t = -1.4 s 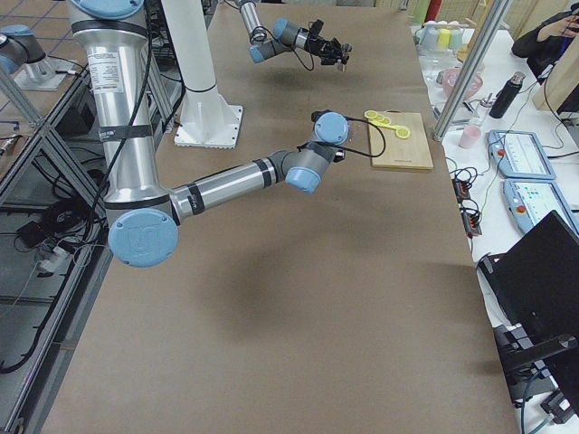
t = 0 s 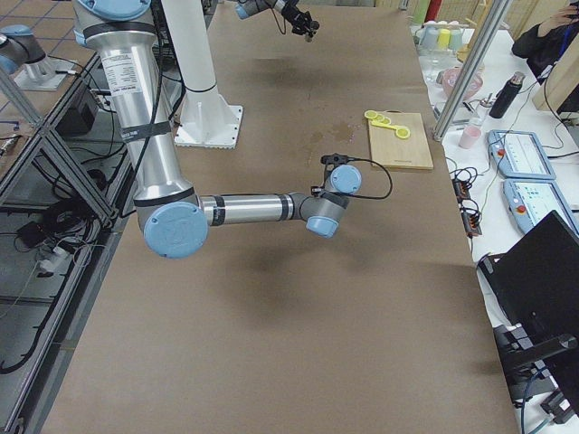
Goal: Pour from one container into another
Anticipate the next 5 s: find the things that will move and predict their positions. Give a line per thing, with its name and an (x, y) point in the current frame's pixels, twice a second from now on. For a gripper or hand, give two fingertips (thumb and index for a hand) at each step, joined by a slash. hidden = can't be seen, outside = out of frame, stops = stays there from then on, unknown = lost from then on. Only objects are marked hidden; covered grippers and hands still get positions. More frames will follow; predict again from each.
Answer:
metal jigger: (312, 32) (311, 28) (310, 27) (309, 30) (308, 34) (308, 38) (307, 41) stops
robot's left gripper: (318, 34)/(316, 36) (320, 28)/(318, 31) (316, 29)/(315, 32) (314, 32)/(314, 34) (315, 34)/(315, 36) (315, 42)/(315, 44) (315, 44)/(315, 47) (312, 41)/(313, 49) (312, 35)/(313, 44) (313, 27)/(313, 36) (312, 25)/(313, 33)
robot's right gripper: (322, 194)/(335, 193) (320, 199)/(332, 199) (316, 205)/(328, 205) (314, 207)/(326, 207) (313, 208)/(325, 208) (309, 208)/(328, 208) (307, 204)/(331, 203) (314, 188)/(339, 189) (345, 178)/(369, 187) (366, 198)/(385, 214) (370, 226)/(384, 249)

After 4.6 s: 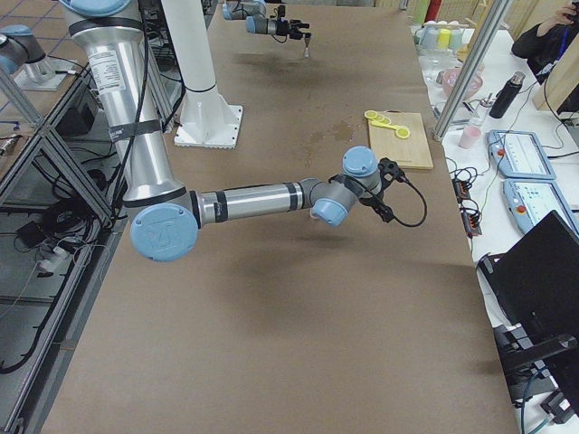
human hand: (570, 14)/(574, 5) (572, 16)/(575, 8) (573, 18)/(577, 11) (574, 19)/(577, 12) (574, 20)/(577, 13) (573, 21)/(577, 14) (573, 22)/(577, 15) (573, 23)/(577, 17) (558, 40)/(559, 35) (541, 59)/(538, 54) (525, 77)/(518, 73)
robot's left gripper: (313, 27)/(313, 35) (312, 25)/(313, 33) (310, 35)/(310, 46) (314, 35)/(312, 47) (324, 26)/(327, 35) (325, 7)/(331, 16) outside outside stops
robot's right gripper: (367, 201)/(386, 218) (370, 230)/(383, 253) (361, 253)/(366, 281) (347, 256)/(344, 286) (340, 265)/(332, 295) (338, 272)/(326, 303) (337, 273)/(325, 305) (343, 265)/(336, 297) stops

